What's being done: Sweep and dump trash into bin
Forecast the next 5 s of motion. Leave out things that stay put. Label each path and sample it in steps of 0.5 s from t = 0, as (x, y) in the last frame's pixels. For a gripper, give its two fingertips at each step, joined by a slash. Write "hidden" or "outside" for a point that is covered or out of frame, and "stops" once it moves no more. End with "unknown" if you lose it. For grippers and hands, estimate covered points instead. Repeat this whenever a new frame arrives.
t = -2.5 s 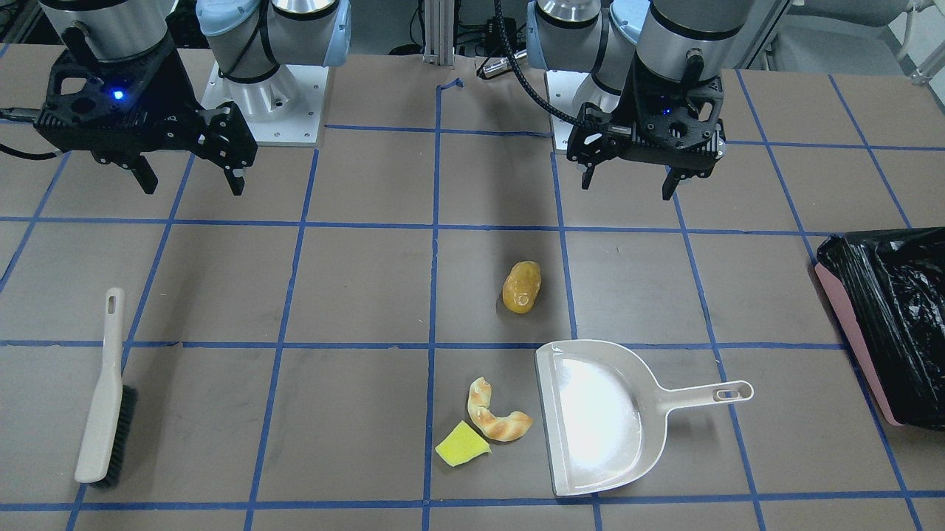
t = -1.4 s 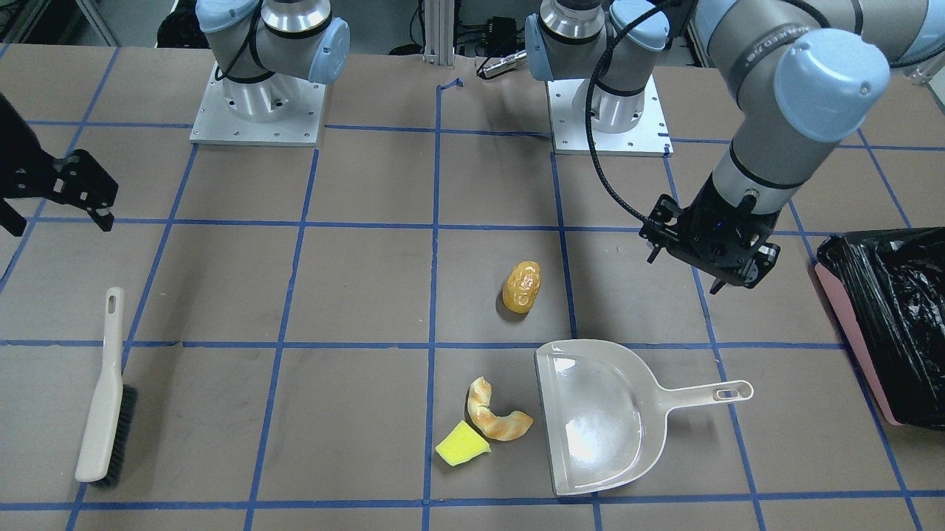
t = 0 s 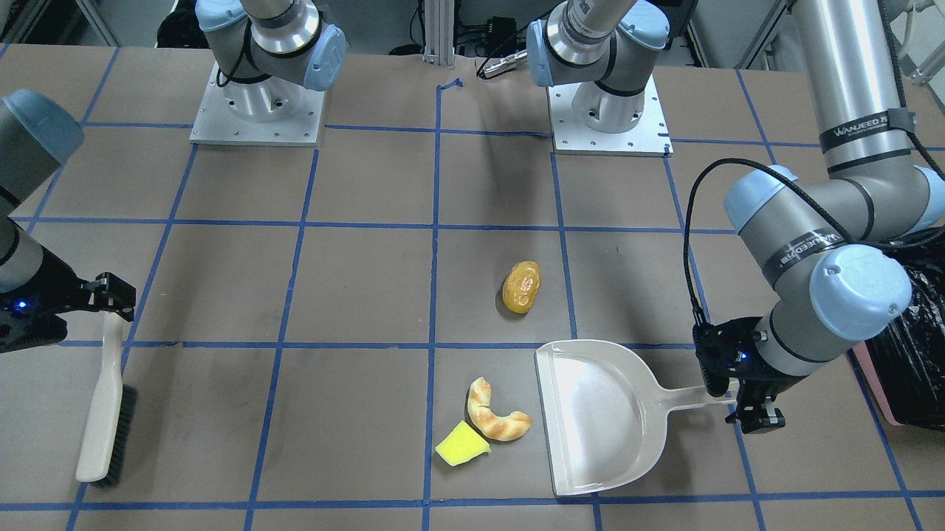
white hand brush: (105, 401) (105, 401) (105, 401) (105, 401) (105, 401) (105, 401) (160, 403) (215, 404) (270, 406) (343, 401) (404, 397)
robot's left gripper: (728, 419)/(715, 371) (731, 416)/(719, 378) (731, 415)/(717, 380) (725, 415)/(711, 384) (722, 411)/(713, 389) (723, 410)/(714, 389) (719, 408)/(711, 387) stops
robot's right gripper: (131, 316)/(67, 328) (135, 325)/(74, 336) (139, 327)/(81, 338) (138, 329)/(92, 338) (139, 331)/(97, 338) (130, 333)/(104, 338) (121, 334)/(104, 336) (167, 331)/(149, 330) (278, 327)/(260, 330) (356, 322)/(339, 325) (402, 323)/(385, 325)

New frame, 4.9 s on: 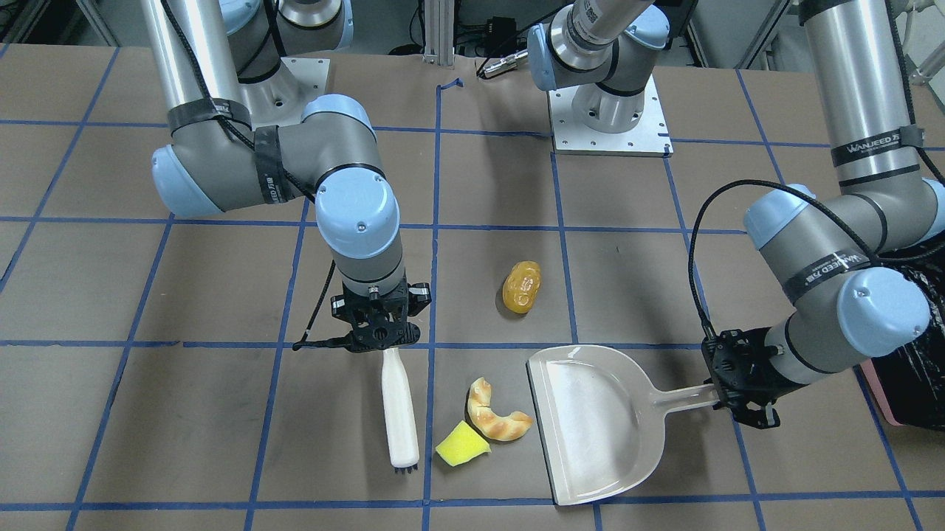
white hand brush: (397, 397) (422, 397) (462, 392) (514, 384) (558, 375) (564, 373) (514, 366) (455, 342) (420, 291) (449, 279) (484, 272)
white dustpan: (605, 420) (605, 417) (605, 416) (605, 416) (605, 416) (609, 412) (621, 386) (626, 351) (609, 311) (608, 303) (606, 299)
curved croissant: (496, 414) (496, 414) (518, 406) (553, 392) (590, 386) (599, 381) (610, 356) (615, 323) (600, 286) (599, 278) (598, 275)
yellow sponge piece: (462, 444) (469, 444) (500, 438) (547, 427) (587, 420) (598, 418) (611, 395) (616, 360) (599, 320) (598, 312) (601, 309)
robot's left gripper: (713, 405)/(706, 384) (713, 402)/(705, 381) (712, 401)/(705, 381) (713, 401)/(705, 381) (713, 401)/(705, 381) (717, 401)/(710, 380) (735, 385)/(728, 364) (736, 347)/(731, 326) (713, 307)/(709, 288) (707, 292)/(703, 274) (707, 293)/(702, 275)
robot's right gripper: (395, 322)/(379, 324) (418, 325)/(403, 327) (463, 325)/(447, 326) (515, 319)/(500, 319) (556, 309)/(541, 309) (566, 302)/(550, 302) (524, 300)/(507, 301) (458, 264)/(441, 262) (447, 229)/(432, 225) (479, 207)/(465, 203) (500, 221)/(486, 218)

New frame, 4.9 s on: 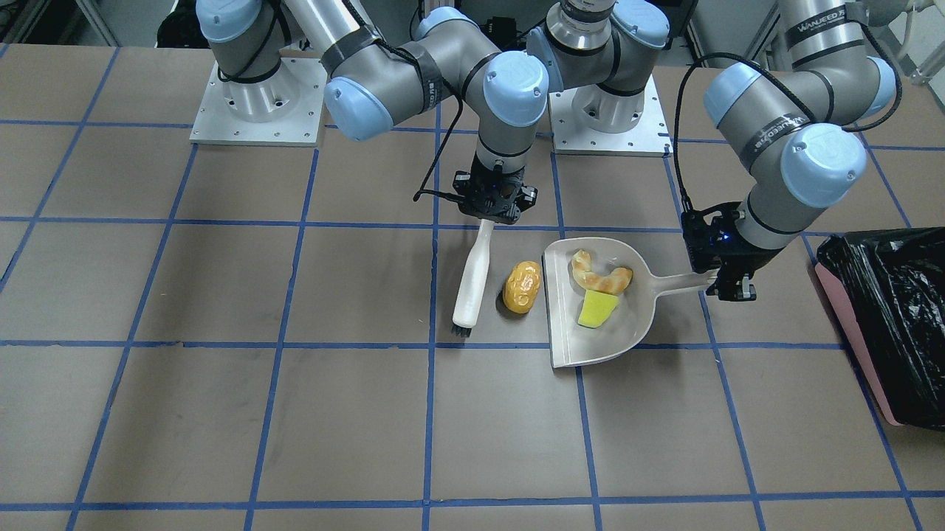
white hand brush: (474, 271) (512, 273) (535, 275) (529, 275) (507, 280) (364, 317) (272, 345) (200, 369) (128, 393) (106, 399) (109, 397)
white dustpan: (607, 299) (605, 299) (606, 302) (612, 310) (624, 315) (685, 295) (754, 273) (826, 251) (898, 229) (929, 220) (939, 219)
golden-brown potato: (521, 286) (557, 299) (584, 314) (594, 336) (611, 353) (673, 333) (747, 310) (825, 285) (903, 261) hidden hidden
curved croissant: (598, 274) (597, 275) (597, 278) (600, 286) (609, 290) (666, 270) (735, 249) (808, 228) (882, 206) (918, 200) (935, 200)
yellow sponge piece: (598, 308) (610, 311) (622, 315) (630, 323) (644, 329) (705, 312) hidden hidden hidden hidden hidden
robot's left gripper: (708, 292)/(703, 274) (705, 292)/(700, 275) (704, 292)/(700, 275) (708, 294)/(703, 276) (722, 302)/(714, 284) (782, 292)/(774, 274) (870, 265)/(859, 247) outside outside outside outside
robot's right gripper: (495, 218)/(482, 214) (519, 225)/(505, 222) (574, 231)/(561, 228) (577, 227)/(563, 223) (537, 220)/(522, 216) (415, 234)/(397, 231) (226, 288)/(206, 286) (137, 316)/(119, 313) (138, 325)/(120, 324) stops

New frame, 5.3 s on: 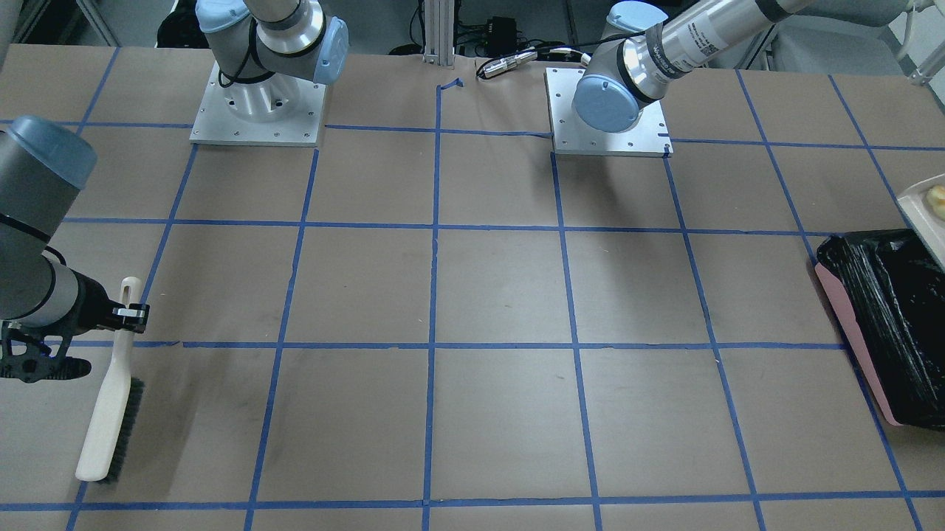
white dustpan: (944, 218) hidden hidden hidden hidden hidden hidden hidden hidden (809, 255) (675, 299)
curved croissant: (944, 201) (927, 237) (910, 274) (901, 292) stops
robot's left gripper: outside outside outside outside outside outside outside outside outside outside (819, 295)/(811, 273)
robot's right gripper: (141, 327)/(124, 326) (134, 338)/(116, 338) (125, 335)/(108, 335) (133, 330)/(116, 330) (140, 331)/(117, 331) (141, 330)/(94, 331) (122, 315)/(56, 314) (138, 271)/(61, 266) (221, 232)/(145, 229) (229, 201)/(151, 199) (230, 203)/(152, 202)

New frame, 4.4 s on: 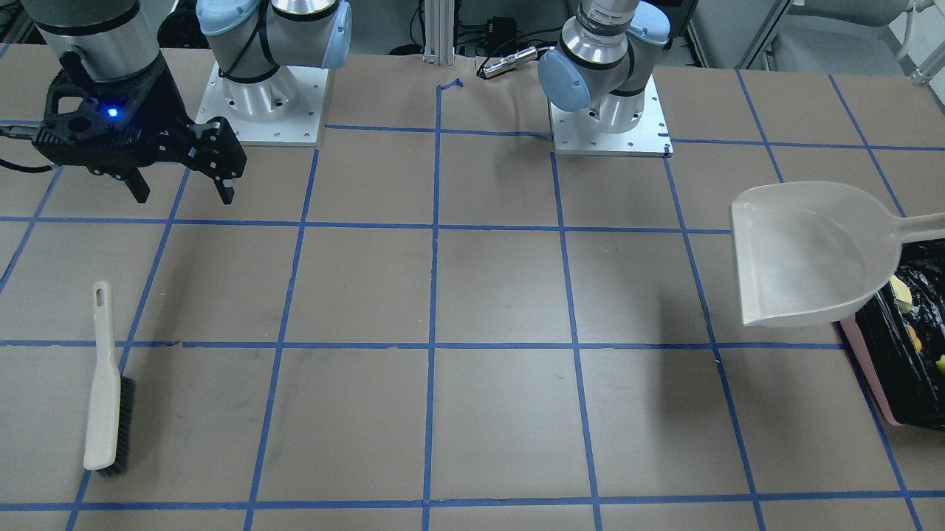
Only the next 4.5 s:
white dustpan: (822, 251) (688, 295) (628, 344) (602, 396) (595, 413) stops
robot's left gripper: outside (834, 289)/(826, 267) (737, 361)/(731, 338) (717, 417)/(713, 393) (706, 425)/(702, 402) (708, 423)/(705, 401) (728, 428)/(718, 384) (692, 362)/(666, 316) (639, 292)/(583, 246) (649, 238)/(576, 213)

